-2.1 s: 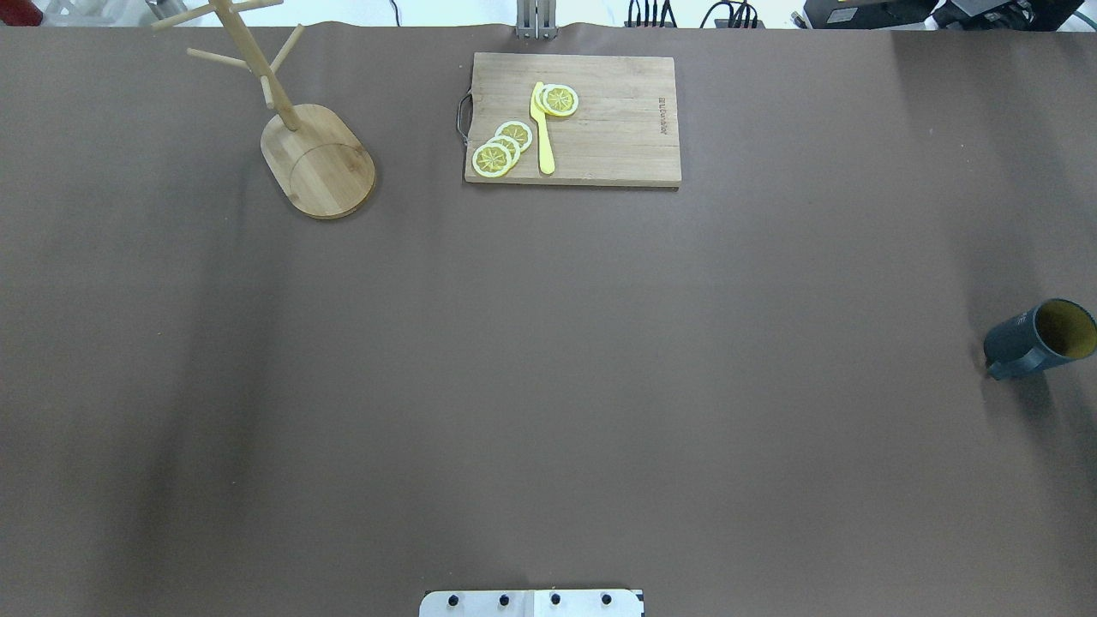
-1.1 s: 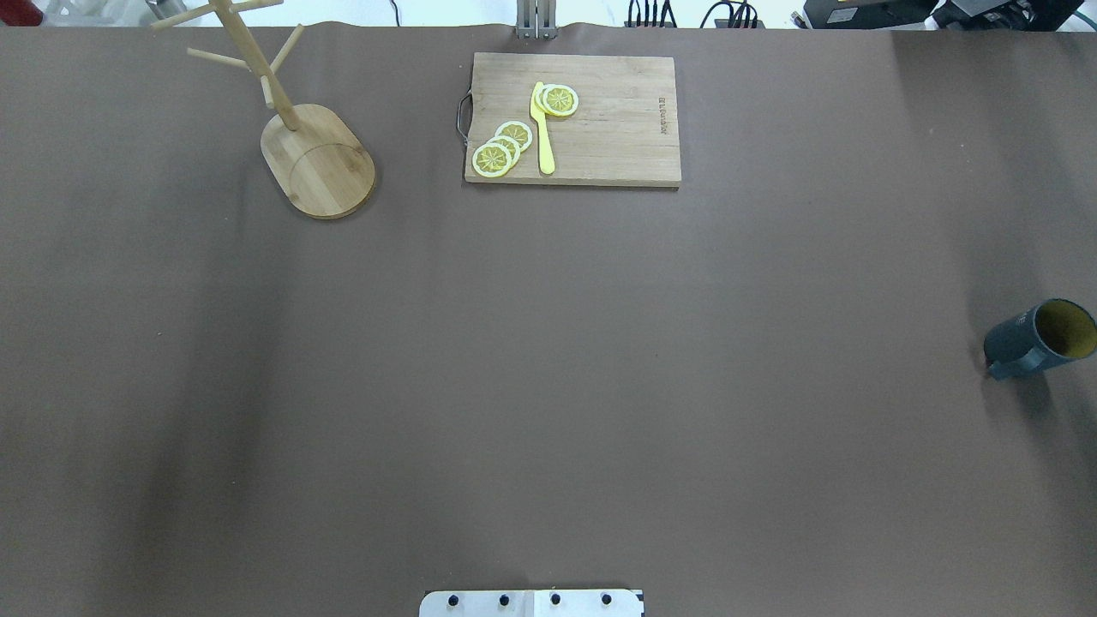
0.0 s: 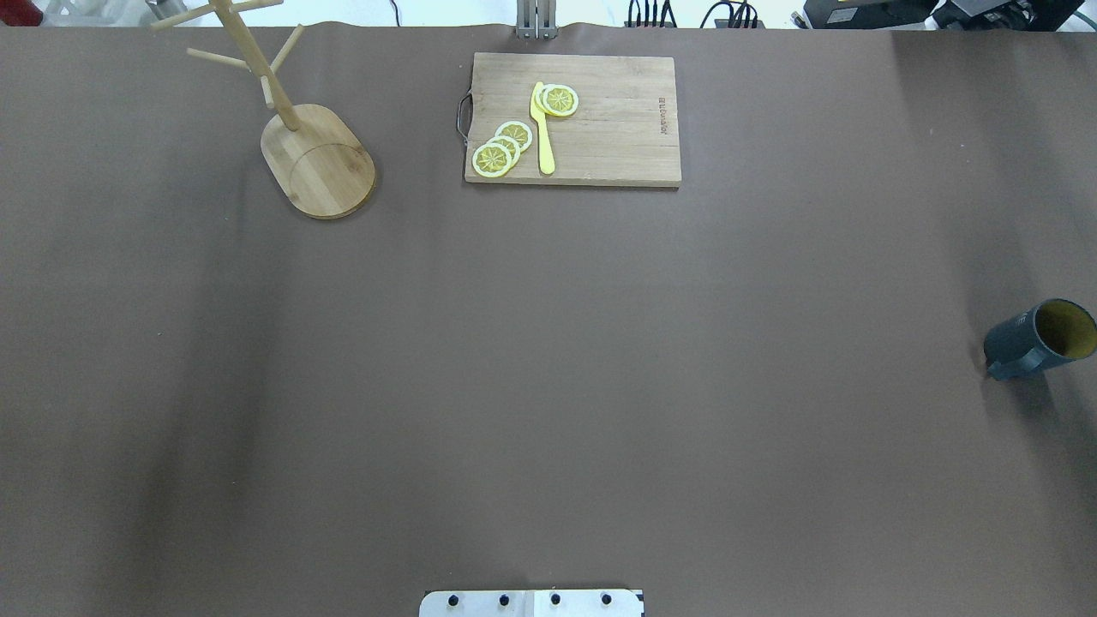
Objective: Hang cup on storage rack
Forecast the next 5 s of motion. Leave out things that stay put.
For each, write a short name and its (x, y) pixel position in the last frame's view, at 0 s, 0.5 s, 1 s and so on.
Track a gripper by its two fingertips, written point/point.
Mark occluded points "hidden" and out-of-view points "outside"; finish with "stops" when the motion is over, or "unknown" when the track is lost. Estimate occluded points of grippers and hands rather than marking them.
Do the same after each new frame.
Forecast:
blue mug with yellow interior: (1039, 339) (1039, 339) (1039, 339) (1039, 339) (1036, 338) (1029, 333) (953, 297) (777, 298) (638, 321) (576, 337) (558, 341)
robot's right gripper: outside outside (1085, 293)/outside (1061, 316)/outside (1054, 327)/(1087, 318) (1060, 325)/(1062, 325) (989, 286)/(992, 286) (791, 281)/(794, 280) (664, 311)/(666, 310) (606, 322)/(608, 321) (581, 329)/(583, 328)

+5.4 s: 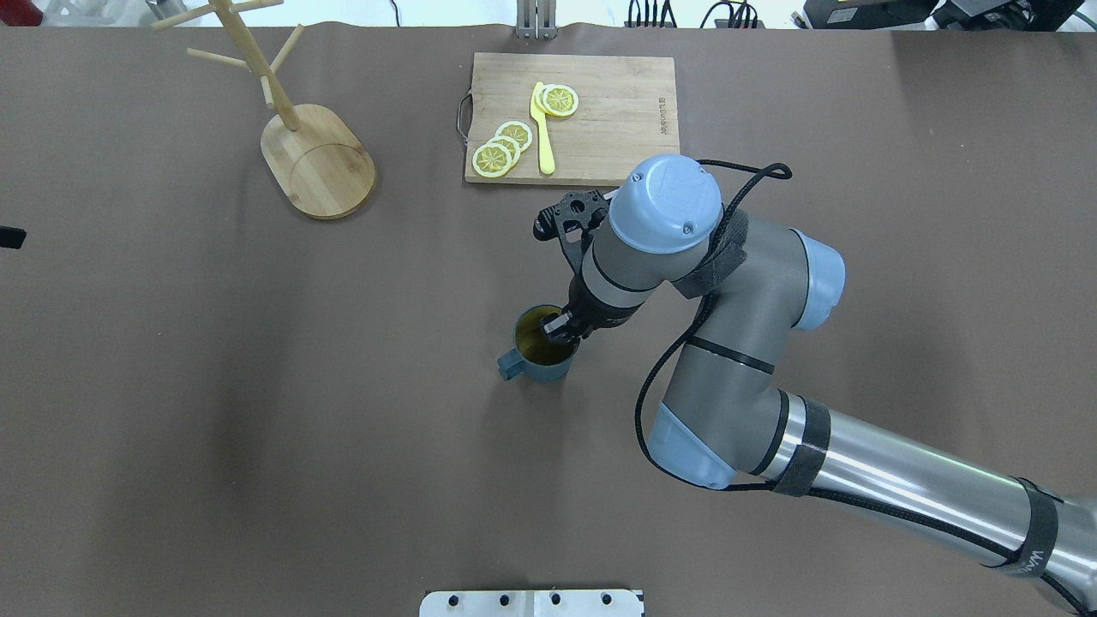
robot's left gripper: outside/(17, 239) (121, 166)/(146, 212) (313, 196)/(342, 245) (426, 283)/(457, 336) (452, 326)/(484, 380) (476, 335)/(507, 387) (486, 341)/(515, 388) (492, 345)/(518, 387) (495, 345)/(521, 386) (500, 343)/(523, 380) (509, 349)/(518, 360)
robot's right gripper: (574, 335)/(580, 332) (560, 316)/(602, 301) (650, 258)/(709, 244) (765, 238)/(819, 224) (829, 241)/(881, 223) (839, 241)/(891, 222) (841, 241)/(893, 222) (844, 242)/(897, 223) stops

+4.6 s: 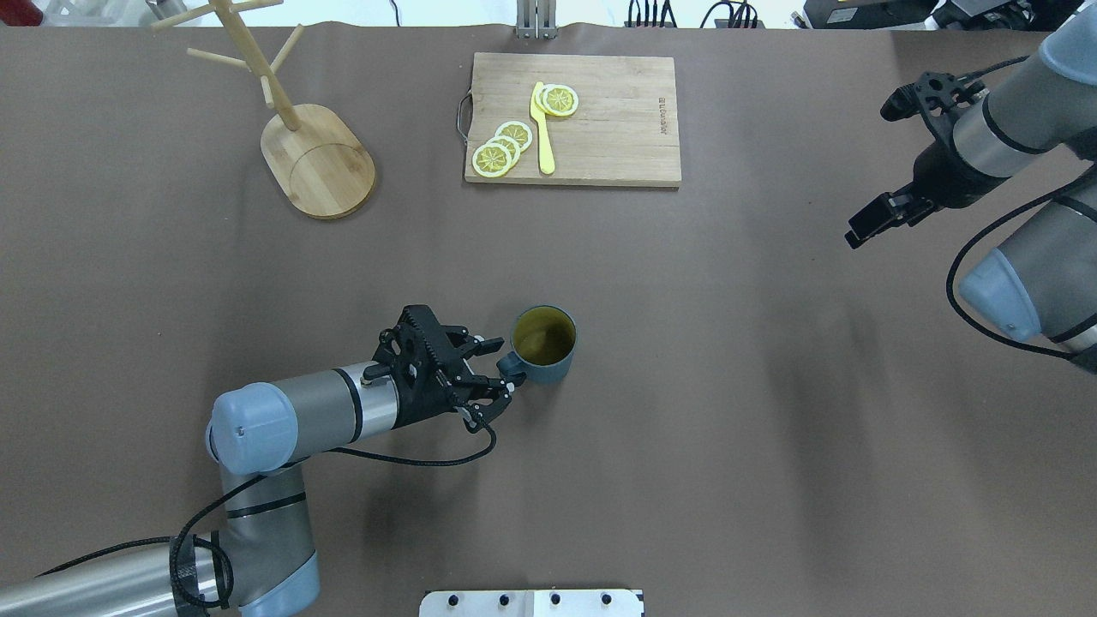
blue mug with yellow interior: (543, 344) (542, 336) (549, 324) (510, 267) (470, 211) (431, 155) (384, 96) (374, 79) (359, 42) (323, 14) (309, 2)
robot's left gripper: (500, 343)/(523, 378) (509, 349)/(518, 360) (520, 342)/(530, 352) (514, 308)/(524, 315) (474, 249)/(485, 250) (396, 175)/(404, 169) (351, 113)/(357, 102) (346, 99)/(348, 83) (327, 61)/(325, 43) (292, 34)/(284, 16) (282, 12)/outside
robot's right gripper: (849, 244)/(901, 224) (852, 246)/(903, 225) (853, 244)/(905, 223) (894, 233)/(949, 216) (977, 223)/(1035, 207) (1025, 223)/(1084, 212) (1032, 223)/(1090, 212) (1034, 218)/(1093, 207) (1040, 210)/outside stops

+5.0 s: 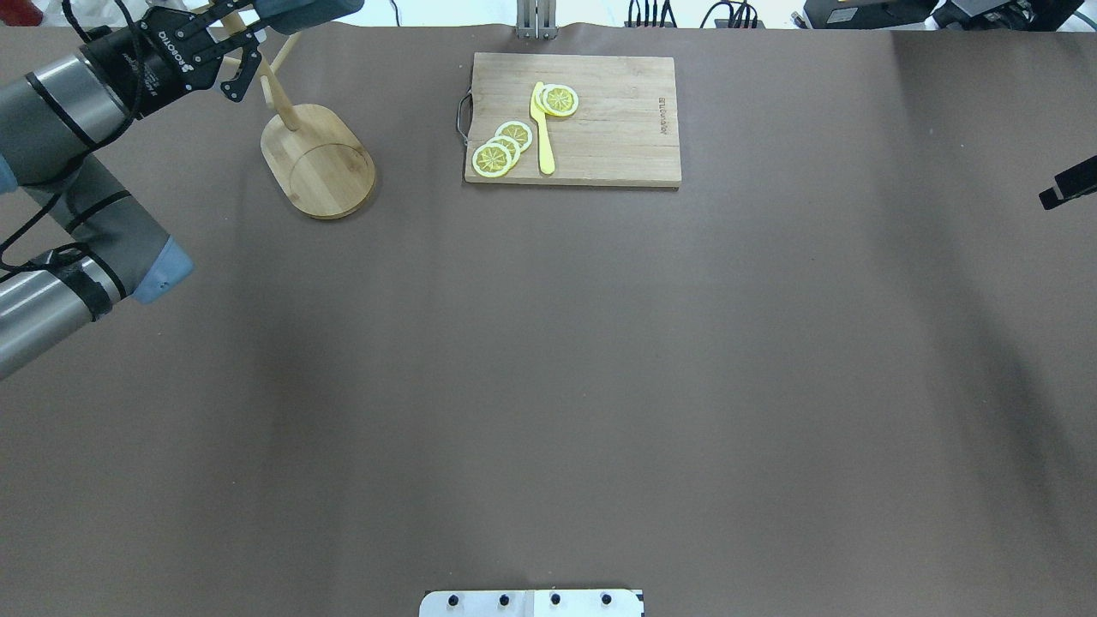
blue mug with yellow interior: (308, 2) (313, 0) (304, 4) (289, 10) (283, 16) stops
robot's left gripper: (281, 12)/outside (290, 9)/outside (281, 12)/outside (264, 25)/(253, 9) (259, 33)/(249, 16) (253, 42)/(242, 26) (249, 49)/(238, 33) (253, 59)/(234, 29) (244, 91)/(197, 22) (209, 118)/(161, 46) (176, 136)/(141, 77)
robot's right gripper: (1041, 206)/outside (1041, 205)/outside (1040, 203)/outside (1039, 201)/outside (1040, 200)/outside (1041, 200)/outside (1040, 198)/outside (1039, 197)/outside (1039, 197)/outside (1046, 194)/outside (1060, 184)/outside

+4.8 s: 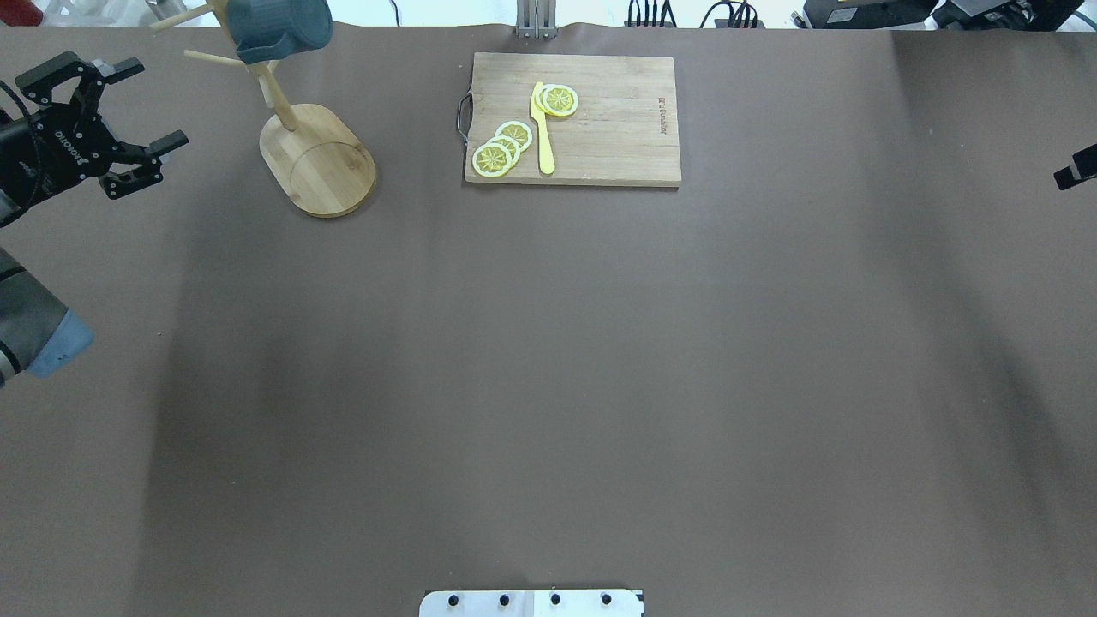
robot's left gripper: (186, 132)/(145, 67) (146, 142)/(126, 101) (66, 130)/(67, 112) outside/(2, 75) outside outside outside outside outside outside outside
robot's right gripper: (1056, 187)/outside (1072, 183)/outside outside outside outside outside outside stops

